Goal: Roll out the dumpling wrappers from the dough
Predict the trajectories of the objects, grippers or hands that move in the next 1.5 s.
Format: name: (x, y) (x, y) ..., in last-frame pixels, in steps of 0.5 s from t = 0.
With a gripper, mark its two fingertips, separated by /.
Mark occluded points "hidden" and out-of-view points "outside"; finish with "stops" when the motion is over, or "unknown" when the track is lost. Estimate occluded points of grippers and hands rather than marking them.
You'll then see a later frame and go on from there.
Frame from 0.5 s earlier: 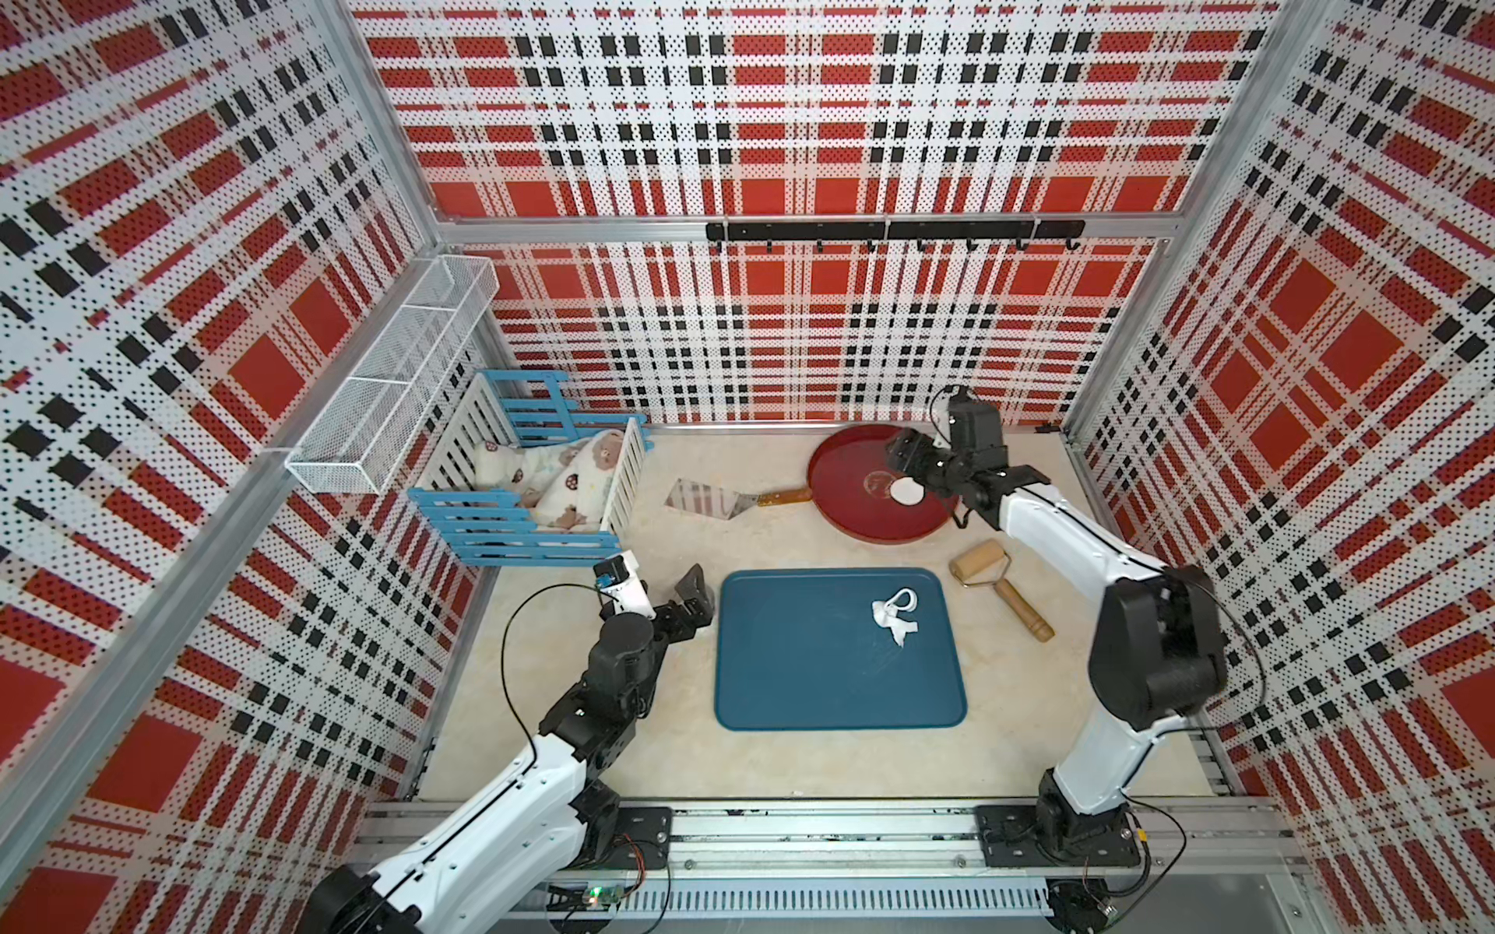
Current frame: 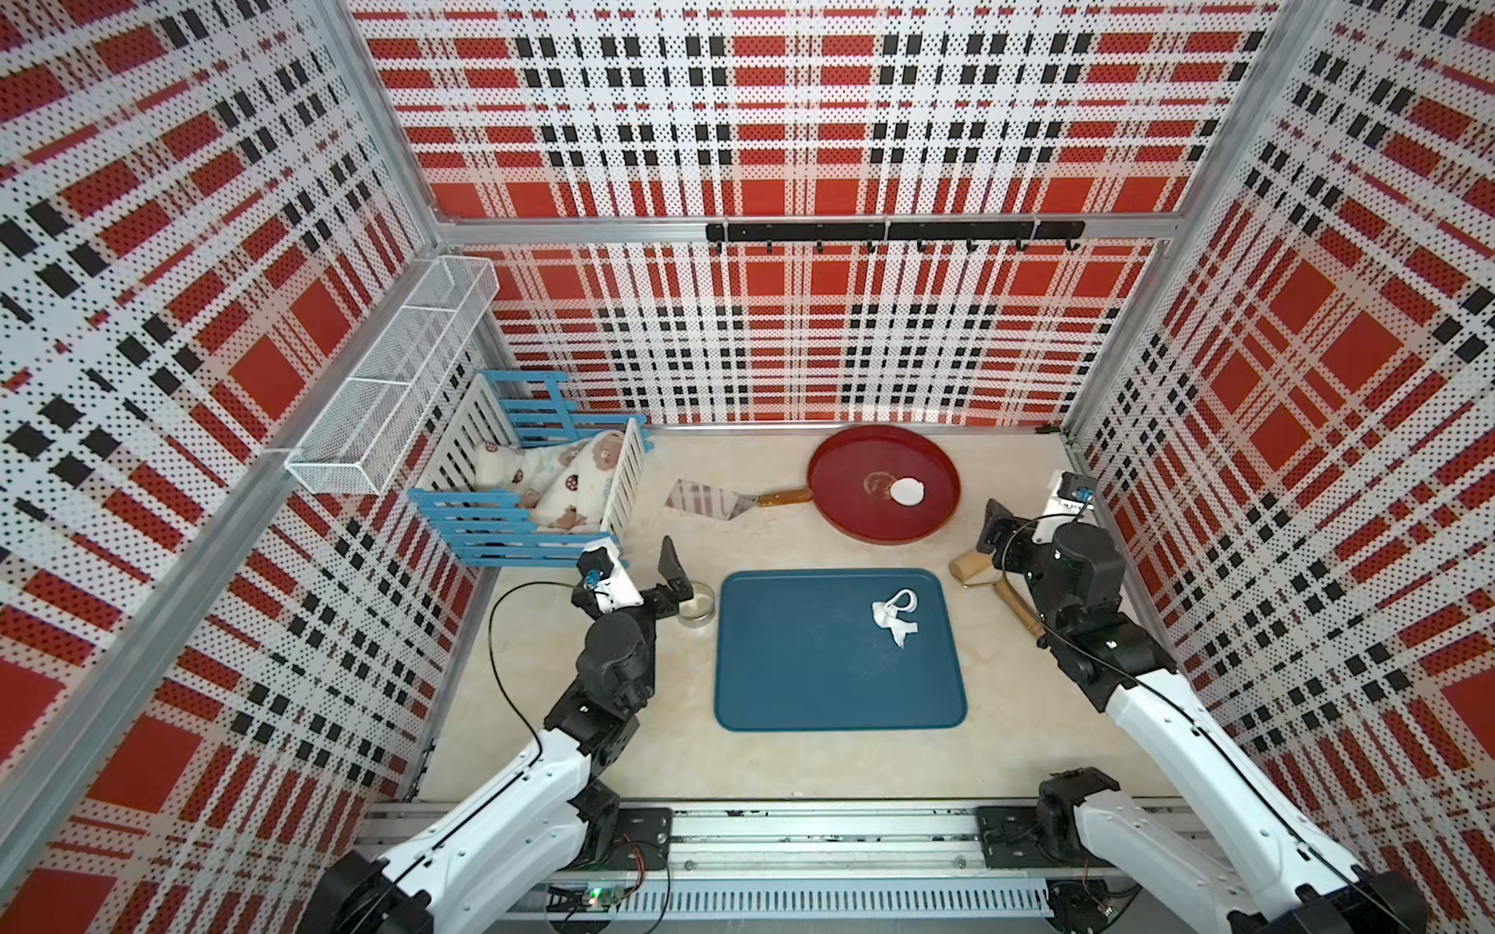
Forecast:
robot's left gripper: (605, 557)/(667, 540) (561, 550)/(629, 532) (580, 560)/(641, 550) (574, 551)/(634, 539)
robot's right gripper: (989, 501)/(1048, 513) (1029, 542)/(1097, 567) (1011, 542)/(1078, 557) (1020, 539)/(1084, 553)

